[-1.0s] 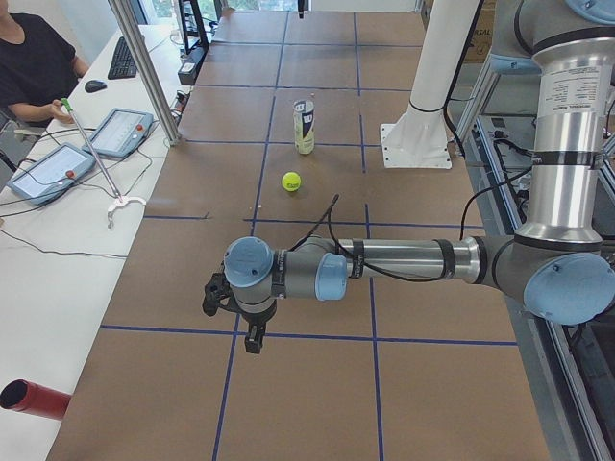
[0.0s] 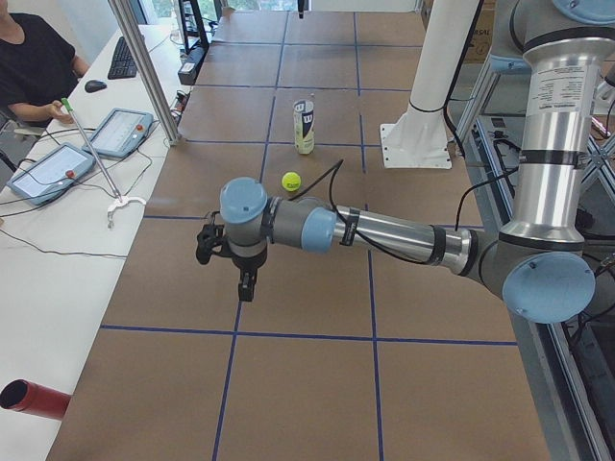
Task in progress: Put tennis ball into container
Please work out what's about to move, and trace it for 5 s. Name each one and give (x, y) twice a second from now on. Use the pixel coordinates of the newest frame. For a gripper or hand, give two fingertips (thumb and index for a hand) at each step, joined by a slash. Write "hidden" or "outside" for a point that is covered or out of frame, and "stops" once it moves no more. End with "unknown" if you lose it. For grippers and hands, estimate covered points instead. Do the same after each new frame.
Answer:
yellow tennis ball: (291, 181) (291, 181) (291, 181) (291, 181) (291, 181) (291, 181) (291, 181) (292, 175) (292, 167) (297, 124) (301, 85)
left gripper: (245, 300)/(249, 286) (261, 241)/(263, 230) (276, 187)/(277, 179) (284, 187)/(285, 179) (288, 189)/(289, 180) (289, 190)/(290, 180) (288, 189)/(290, 180) (289, 182)/(291, 172) (289, 174)/(291, 164) (295, 130)/(296, 121) (300, 91)/(301, 83)
human hand: (60, 102)/(70, 112) (60, 102)/(70, 112) (59, 101)/(70, 111) (53, 90)/(62, 100) (84, 81)/(93, 89) (97, 77)/(105, 84) (96, 77)/(105, 84) (98, 70)/(105, 70) (100, 62)/(105, 55) (105, 53)/(111, 48) (108, 47)/(116, 43)

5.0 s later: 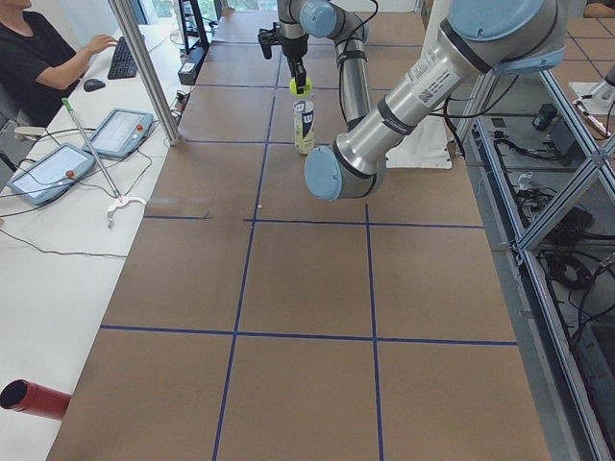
yellow tennis ball: (301, 85) (298, 85) (298, 88) (300, 97) (303, 106) stops
left gripper: (300, 91)/(301, 83) (299, 91)/(299, 82) (299, 91)/(299, 83) (301, 95)/(302, 86) (304, 98)/(304, 90) (289, 112)/(290, 104) (262, 132)/(263, 124) (239, 162)/(240, 153) (244, 253)/(247, 241) (249, 344)/(253, 329) (256, 356)/(260, 340)
human hand: (109, 45)/(117, 40) (101, 65)/(110, 67) (95, 78)/(104, 83) (92, 78)/(100, 83) (89, 78)/(97, 82) (89, 78)/(97, 82) (91, 78)/(100, 83) (93, 79)/(102, 84) (93, 79)/(102, 84) (93, 79)/(102, 84) (84, 85)/(93, 90)

